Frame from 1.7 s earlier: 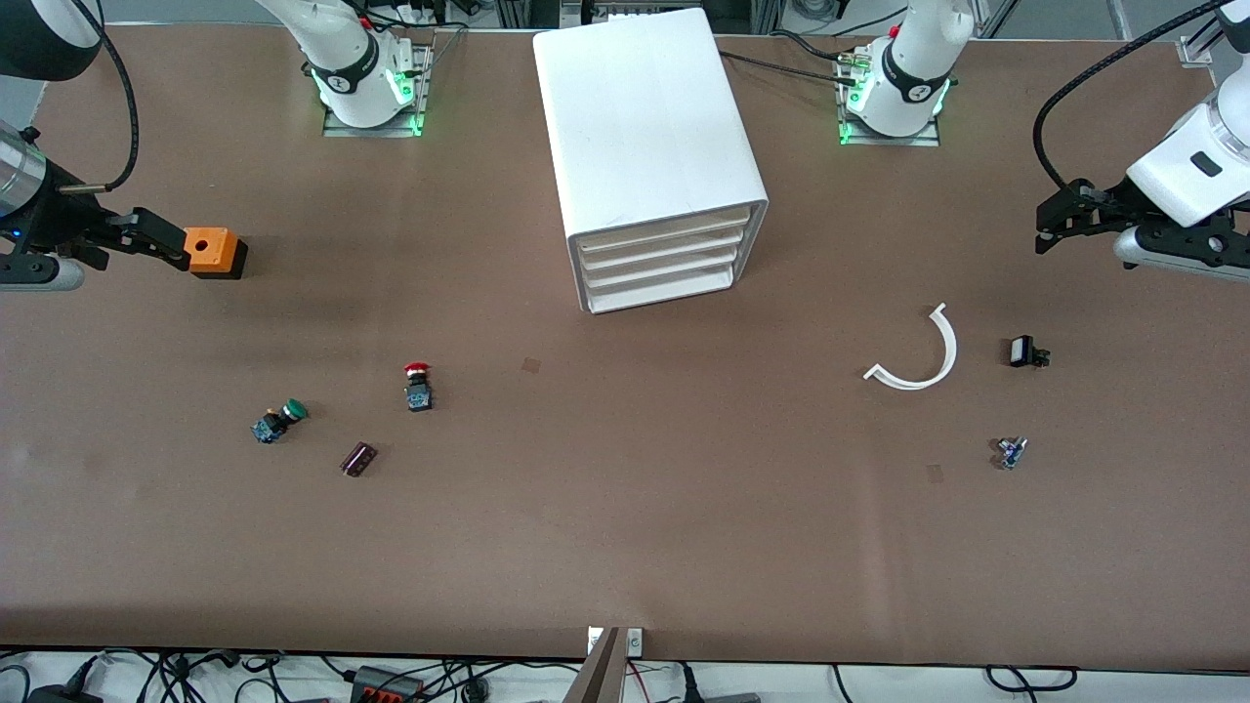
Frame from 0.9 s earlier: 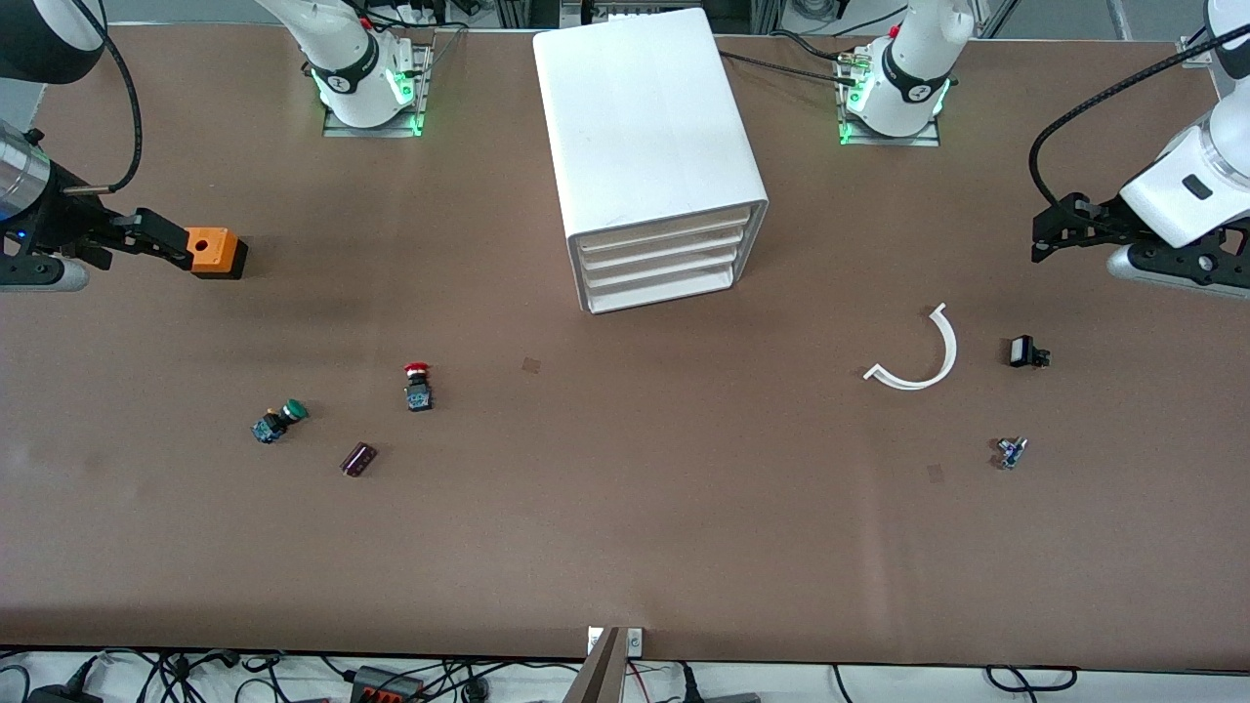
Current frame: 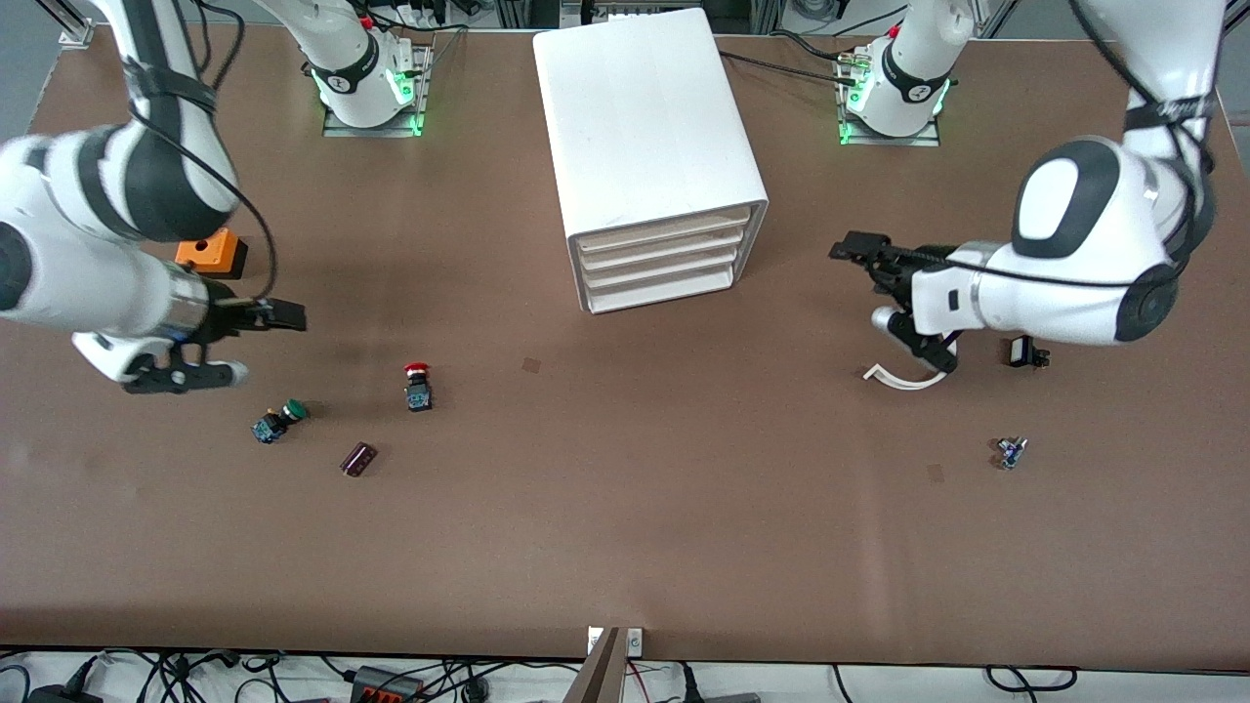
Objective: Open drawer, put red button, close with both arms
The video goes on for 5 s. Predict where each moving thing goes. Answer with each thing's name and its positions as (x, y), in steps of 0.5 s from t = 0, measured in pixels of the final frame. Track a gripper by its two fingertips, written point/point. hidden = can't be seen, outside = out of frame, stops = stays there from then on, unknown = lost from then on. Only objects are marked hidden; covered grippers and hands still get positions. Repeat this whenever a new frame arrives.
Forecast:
white drawer: (656, 199) (656, 199) (656, 199) (657, 201) (661, 224) (670, 280) stops
robot's left gripper: (830, 252)/(869, 285) (742, 276)/(759, 308) (713, 247)/(720, 275) (697, 233)/(698, 250) (698, 258)/(698, 263) (716, 324)/(717, 333) (758, 338)/(770, 367) (834, 367)/(883, 386) (902, 398)/(963, 409) (932, 414)/(990, 420) (938, 421)/(996, 427)
robot's right gripper: (240, 330)/(301, 325) (336, 379)/(392, 367) (369, 383)/(422, 374) (378, 384)/(430, 377) (384, 389)/(434, 381) (401, 391)/(423, 388) (405, 413)/(430, 408) (488, 356)/(515, 344) (610, 316)/(635, 304) (631, 314)/(655, 304) (647, 301)/(670, 292)

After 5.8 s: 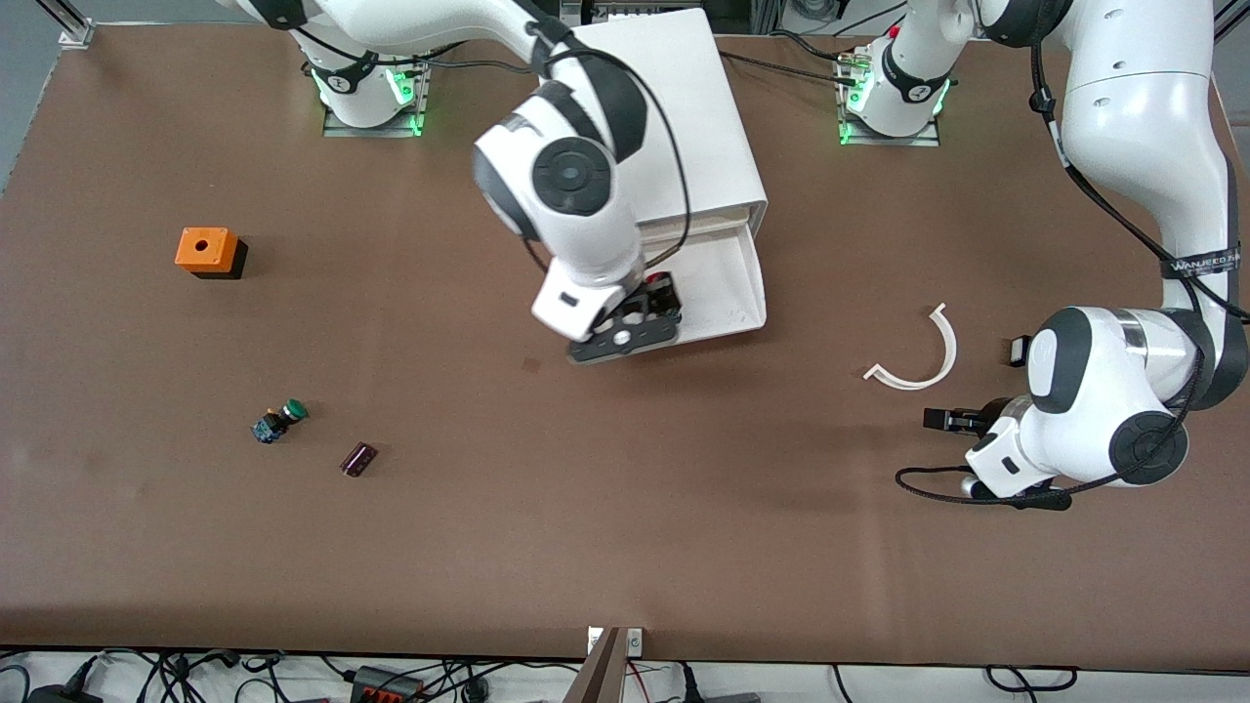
red push button: (664, 299) (664, 299) (664, 299) (660, 279) (652, 239) (650, 227) stops
white drawer: (672, 283) (672, 283) (672, 283) (667, 259) (658, 210) (656, 199) stops
robot's left gripper: (929, 417)/(987, 423) (850, 406)/(907, 410) (706, 399)/(761, 397) (645, 348)/(698, 341) (639, 289)/(691, 280) (638, 275)/(687, 257) (644, 291)/(694, 271) (737, 341)/(798, 335) (906, 352)/(978, 363) (1024, 299)/(1113, 310) (1026, 264)/(1104, 270)
robot's right gripper: (592, 335)/(654, 320) (404, 413)/(472, 404) (261, 404)/(333, 394) (153, 357)/(229, 354) (76, 319)/(153, 322) (66, 302)/(142, 304) (86, 252)/(161, 255) stops

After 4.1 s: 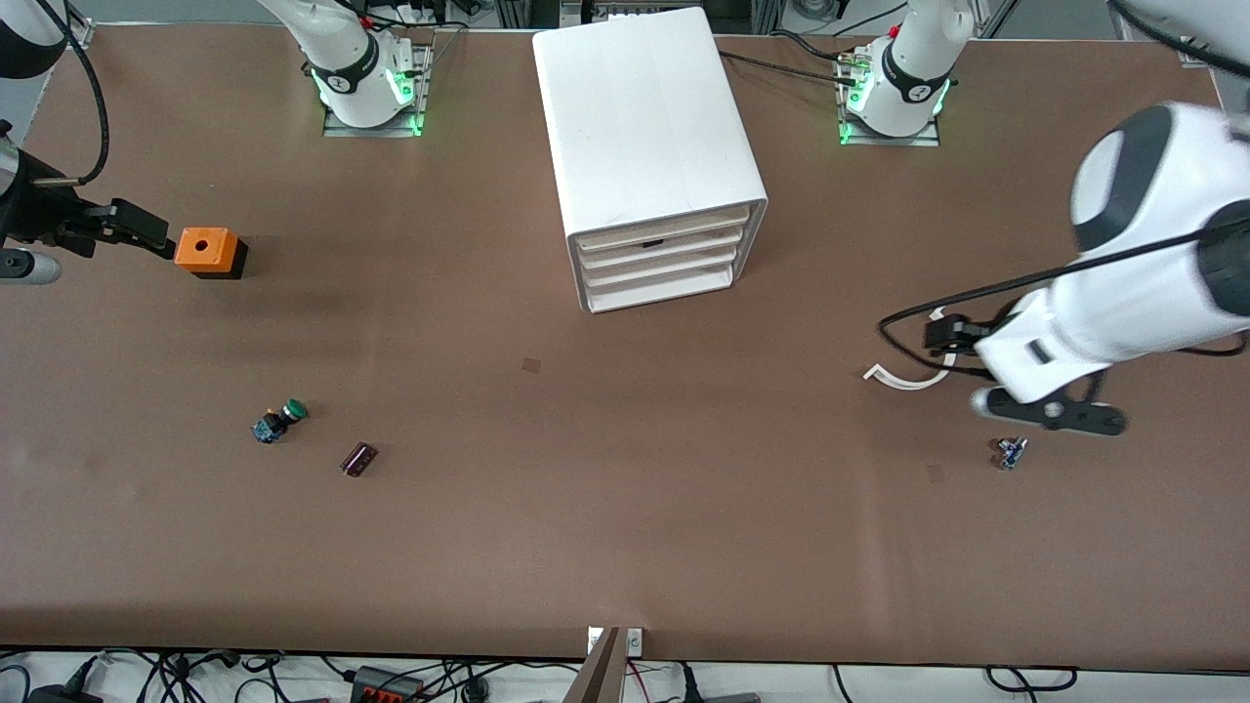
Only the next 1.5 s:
robot's left gripper: (934, 348)/(1009, 361) (1031, 284)/(1119, 293) (1023, 265)/(1100, 272) (1014, 263)/(1091, 270)

